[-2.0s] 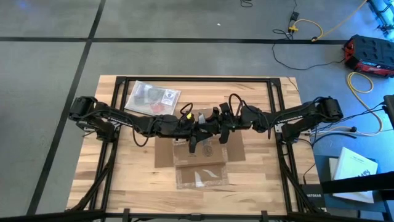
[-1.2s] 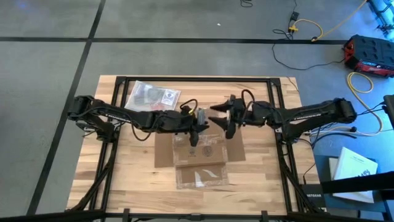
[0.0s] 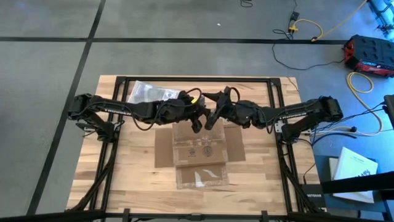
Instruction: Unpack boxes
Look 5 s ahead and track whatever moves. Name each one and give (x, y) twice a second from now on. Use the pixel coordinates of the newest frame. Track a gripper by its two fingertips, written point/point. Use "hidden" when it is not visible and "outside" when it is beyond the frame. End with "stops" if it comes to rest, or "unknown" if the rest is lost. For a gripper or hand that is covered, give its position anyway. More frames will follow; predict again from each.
grey utility knife: (202, 105) (202, 105) (203, 105) (205, 103) (208, 99) (211, 90) (207, 88) (204, 92) stops
robot's left gripper: (206, 106)/(207, 108) (206, 106)/(207, 108) (205, 107)/(207, 110) (203, 108)/(206, 114) (198, 104)/(201, 108) (194, 104)/(195, 105) (195, 102)/(195, 102) (195, 98)/(195, 98) (196, 100)/(196, 100) (195, 100)/(195, 100) (197, 105)/(197, 106)
robot's right gripper: (196, 104)/(202, 95) (196, 104)/(200, 98) (198, 103)/(200, 99) (203, 100)/(204, 98) (207, 96)/(209, 94) (216, 82)/(217, 83) (213, 81)/(214, 82) (209, 85)/(210, 86) (205, 82)/(206, 83) (209, 84)/(210, 85) (212, 84)/(212, 86)

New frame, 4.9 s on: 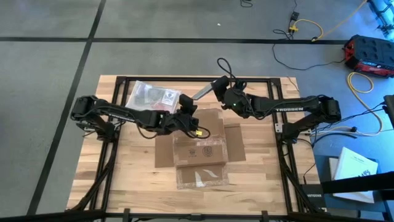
grey utility knife: (205, 90) (205, 93) (203, 93) (199, 95) (196, 97) (193, 96) (192, 96) (191, 96) (191, 95) (190, 94) (188, 91)
robot's left gripper: (197, 105)/(197, 105) (201, 103)/(201, 104) (199, 98)/(200, 102) (197, 91)/(198, 100) (197, 89)/(198, 98) (195, 87)/(196, 96) (195, 86)/(196, 95) (194, 89)/(195, 91) (194, 88)/(195, 91) (194, 87)/(194, 89) (191, 85)/(192, 87)
robot's right gripper: (212, 84)/(213, 85) (213, 86)/(213, 87) (211, 87)/(212, 88) (208, 88)/(209, 89) (201, 89)/(202, 91) (199, 89)/(200, 91) (197, 91)/(198, 93) (197, 91)/(197, 93) (197, 91)/(198, 93) (198, 90)/(199, 93) (198, 91)/(200, 95)

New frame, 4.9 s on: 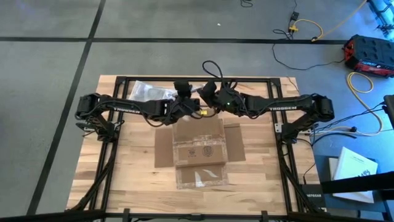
grey utility knife: (190, 91) (184, 91) (170, 103) (160, 130) (158, 149) stops
robot's left gripper: (192, 85)/(192, 87) (187, 84)/(188, 86) (173, 91)/(175, 93) (167, 129)/(169, 131) (169, 151)/(170, 151) (165, 145)/(166, 145) (165, 148)/(167, 147) stops
robot's right gripper: (198, 91)/(200, 95) (199, 88)/(203, 94) (207, 81)/(212, 85) (203, 108)/(209, 102) (210, 139)/(211, 128) (208, 145)/(206, 133) (204, 143)/(202, 132) (201, 146)/(200, 135) stops

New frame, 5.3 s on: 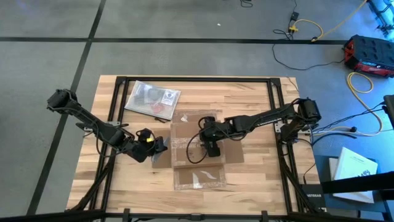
grey utility knife: (161, 150) (162, 152) (162, 153) (161, 154) stops
robot's left gripper: (166, 149)/(168, 148) (167, 151)/(168, 151) (166, 153)/(168, 153) (166, 155)/(168, 155) (166, 157)/(167, 156) (166, 158)/(167, 158) (166, 158)/(167, 158) (166, 159)/(168, 158) (166, 158)/(168, 158) stops
robot's right gripper: (202, 146)/(201, 135) (202, 146)/(201, 135) (202, 146)/(201, 136) (202, 147)/(201, 137) (201, 146)/(201, 135) (201, 141)/(201, 131) (200, 141)/(200, 131) (201, 155)/(198, 144) (205, 164)/(200, 154) (201, 166)/(197, 156) (197, 159)/(193, 149)

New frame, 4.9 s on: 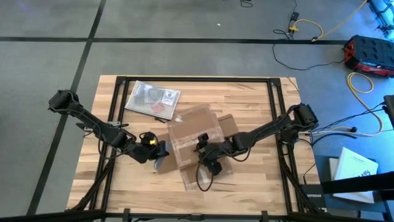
grey utility knife: (161, 157) (162, 156) (165, 152) (167, 148) (162, 151) (164, 150) stops
robot's left gripper: (168, 156)/(169, 155) (168, 155)/(169, 155) (170, 153)/(172, 152) (173, 149)/(174, 149) (166, 149)/(167, 148) (169, 150)/(171, 149) (171, 149)/(172, 149) (169, 148)/(171, 147) (170, 149)/(171, 148) stops
robot's right gripper: (198, 160)/(194, 150) (195, 159)/(191, 149) (191, 159)/(187, 149) stops

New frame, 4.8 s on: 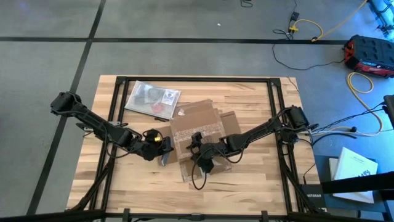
grey utility knife: (167, 150) (167, 151) (168, 152) (162, 145) (164, 143) (165, 142) (165, 142) (167, 143) (167, 144) stops
robot's left gripper: (172, 151)/(174, 150) (173, 151)/(174, 150) (174, 152)/(175, 151) (168, 144)/(169, 143) (170, 142)/(172, 141) (171, 142)/(172, 141) (171, 142)/(173, 142) (172, 143)/(174, 143) (172, 146)/(174, 145) stops
robot's right gripper: (190, 157)/(186, 148) (190, 157)/(186, 148) (189, 155)/(186, 145) (190, 154)/(187, 144) (190, 154)/(187, 145) (190, 154)/(187, 145) (190, 154)/(187, 145) (190, 154)/(187, 144) (190, 153)/(187, 143) (189, 150)/(187, 140) (189, 147)/(186, 137)

